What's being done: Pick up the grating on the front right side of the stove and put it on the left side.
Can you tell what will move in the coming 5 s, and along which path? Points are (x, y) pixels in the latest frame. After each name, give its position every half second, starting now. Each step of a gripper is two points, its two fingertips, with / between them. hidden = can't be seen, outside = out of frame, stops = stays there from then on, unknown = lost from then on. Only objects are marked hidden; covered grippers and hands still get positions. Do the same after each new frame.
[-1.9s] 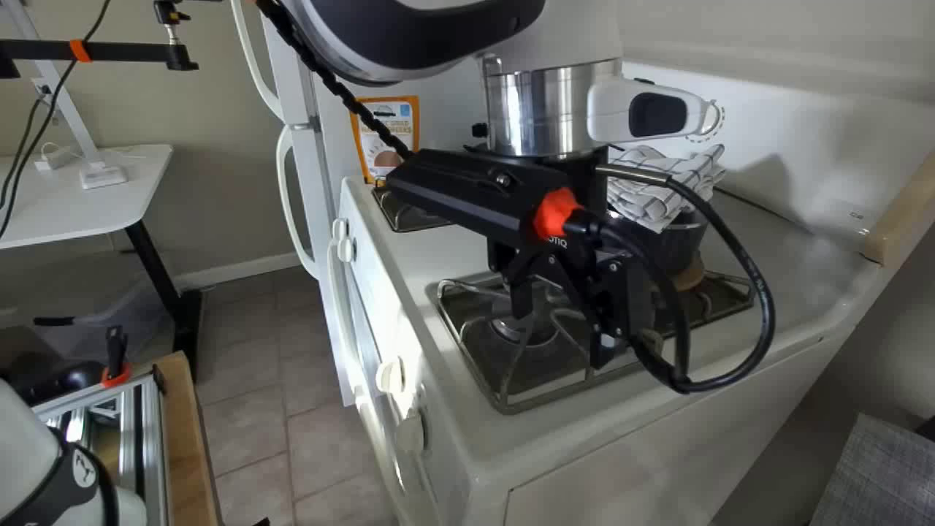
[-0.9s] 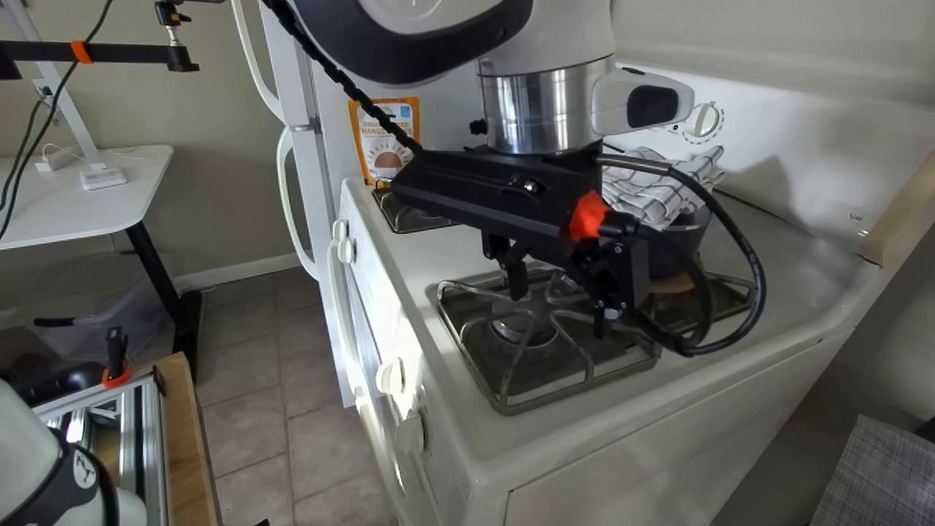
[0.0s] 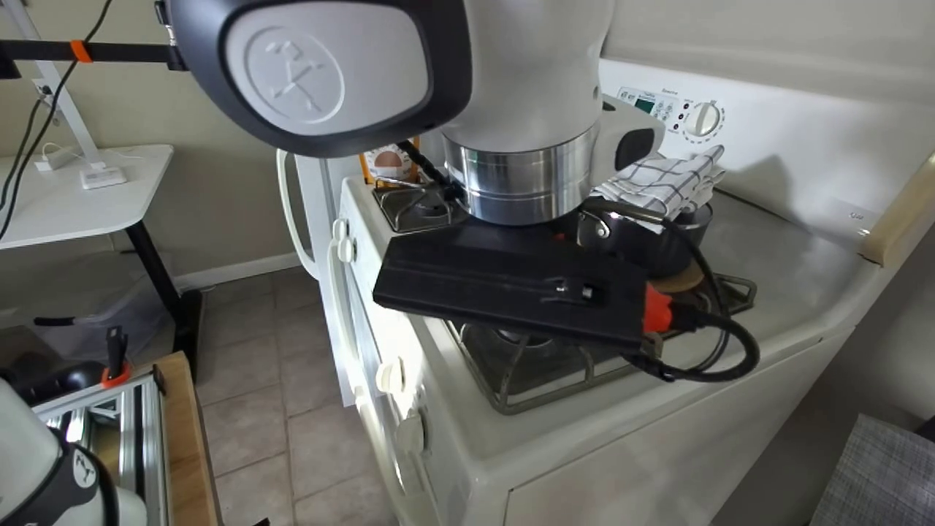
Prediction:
metal burner grate: (538, 324) (538, 324) (538, 324) (538, 324) (538, 324) (539, 325) (542, 325) (539, 324) (530, 320) (521, 312) (497, 293)
gripper: (573, 338)/(485, 323) (560, 315)/(472, 320) (565, 321)/(479, 334) (564, 327)/(483, 343) (582, 333)/(504, 347) (579, 337)/(507, 344) (564, 349)/(522, 353) (544, 351)/(524, 352) (527, 343)/(526, 343) (530, 346)/(530, 346) (524, 331)/(524, 331)

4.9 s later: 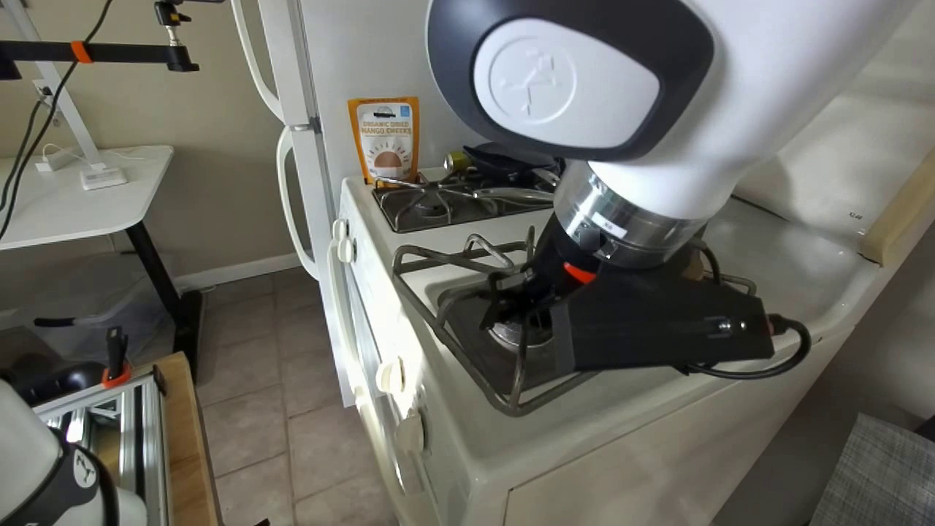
metal burner grate: (516, 304) (446, 262) (375, 219) (304, 194) (365, 165) (380, 171) (394, 176) (408, 181) (413, 182) (419, 183) (423, 186)
gripper: (528, 337)/(528, 337) (483, 304)/(483, 304) (378, 252)/(378, 252) (298, 222)/(298, 222) (359, 190)/(359, 190) (404, 166)/(404, 166) (415, 172)/(415, 172) (416, 196)/(416, 196) (441, 187)/(441, 187) (426, 180)/(426, 180) (425, 197)/(425, 197)

